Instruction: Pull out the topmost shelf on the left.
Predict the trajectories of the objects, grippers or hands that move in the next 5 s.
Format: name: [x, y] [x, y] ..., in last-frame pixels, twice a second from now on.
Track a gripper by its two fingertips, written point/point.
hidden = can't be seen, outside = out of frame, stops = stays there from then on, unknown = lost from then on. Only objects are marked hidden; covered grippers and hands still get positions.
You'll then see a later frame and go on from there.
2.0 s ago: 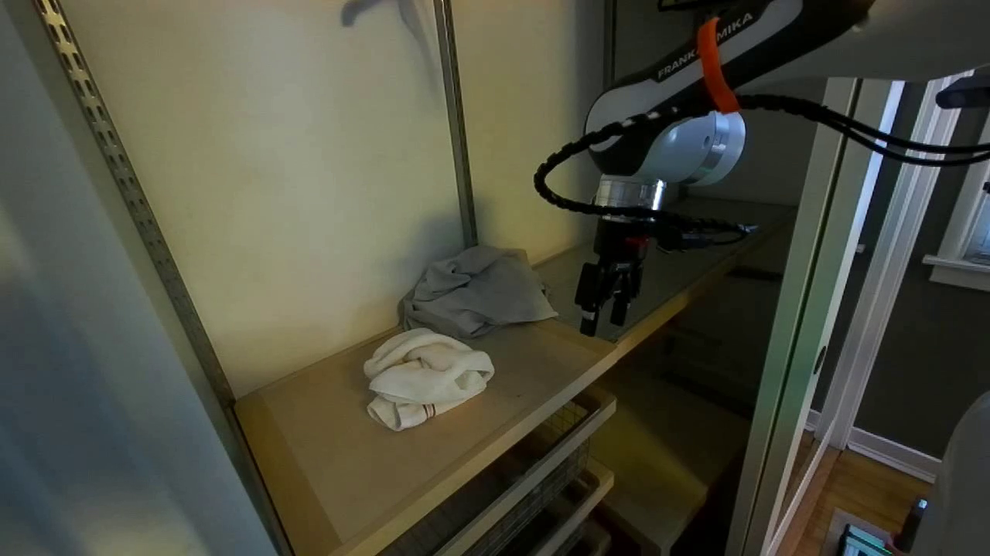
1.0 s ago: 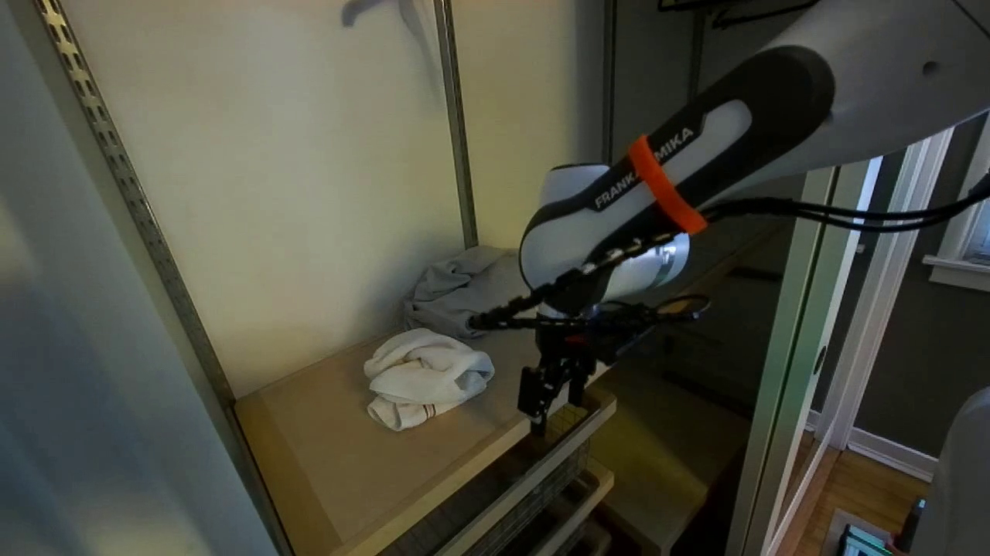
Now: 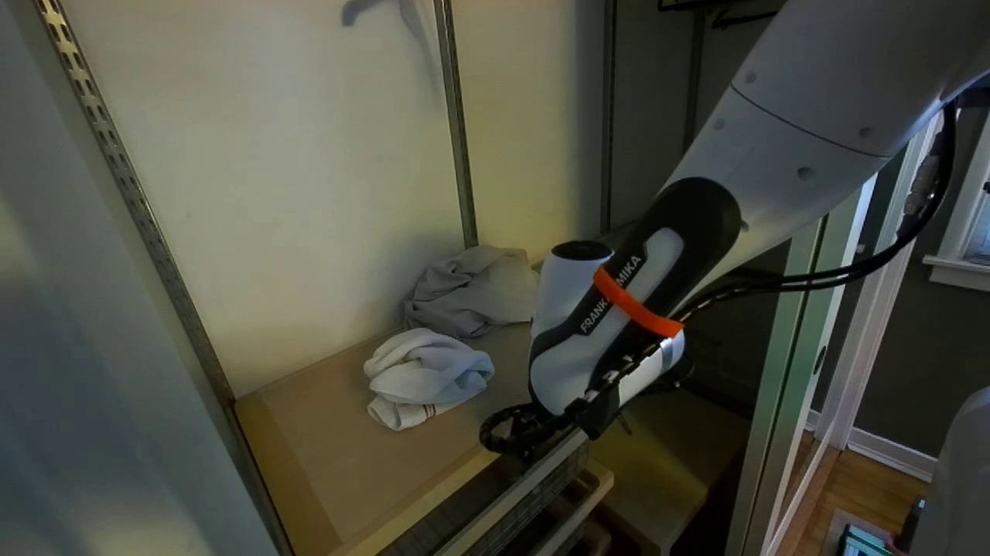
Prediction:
wood-framed wire basket drawer: [467, 469] [467, 469] [467, 469] [467, 469] [467, 469] [467, 469] [467, 469] [467, 469] [470, 471] [491, 482] [512, 493]
gripper: [557, 426]/[525, 459] [556, 436]/[524, 471] [553, 448]/[519, 484] [545, 443]/[511, 481] [537, 442]/[504, 483] [530, 448]/[498, 489] [521, 458]/[490, 499] [517, 458]/[485, 498] [517, 463]/[484, 502] [528, 494]/[496, 533] [568, 547]/outside

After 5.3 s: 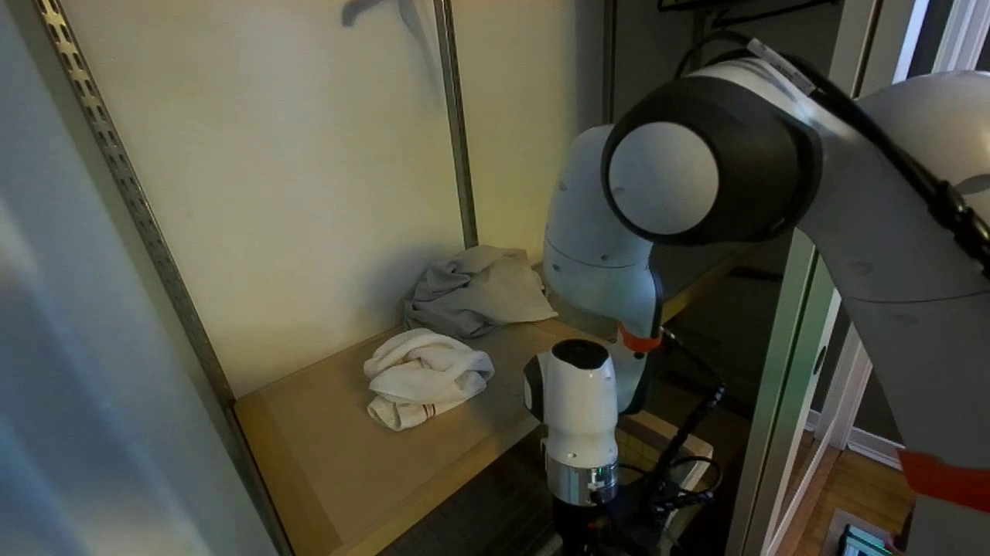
wood-framed wire basket drawer: [526, 500] [526, 500] [523, 499] [519, 497] [511, 493] [502, 487] [491, 482] [480, 477] [476, 475] [490, 482] [504, 489]
gripper: outside [583, 551]/outside [580, 487]/[548, 526] [571, 426]/[536, 455] [554, 366]/[519, 391] [561, 430]/[529, 464] [569, 474]/[536, 516] [551, 465]/[516, 503] [525, 457]/[492, 496] [526, 472]/[493, 512] [549, 504]/[515, 543]

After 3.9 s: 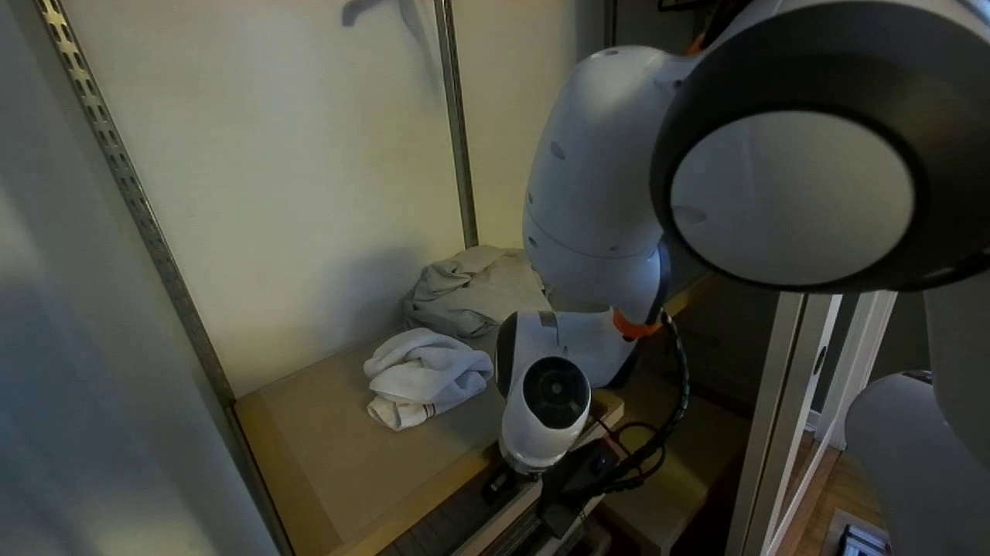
wood-framed wire basket drawer: [472, 473] [486, 480] [500, 487] [514, 495] [525, 500] [536, 506] [547, 512] [557, 516] [566, 521] stops
gripper: [531, 454]/[497, 493] [523, 467]/[490, 507] [540, 494]/[507, 534] [568, 529]/outside outside outside outside outside outside outside outside

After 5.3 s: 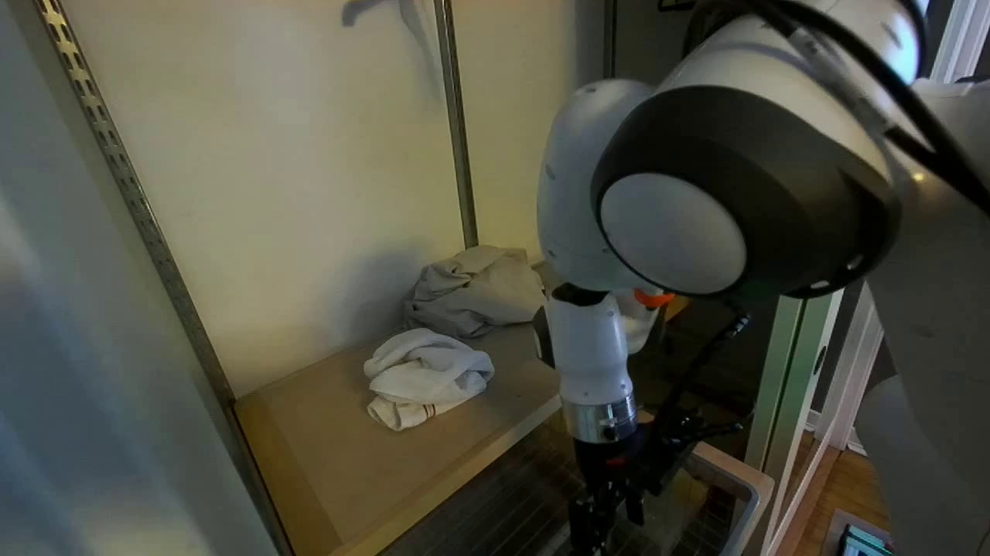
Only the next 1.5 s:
gripper: [635, 526]/outside [627, 433]/[589, 464] [607, 357]/[566, 383] [592, 344]/[553, 373]

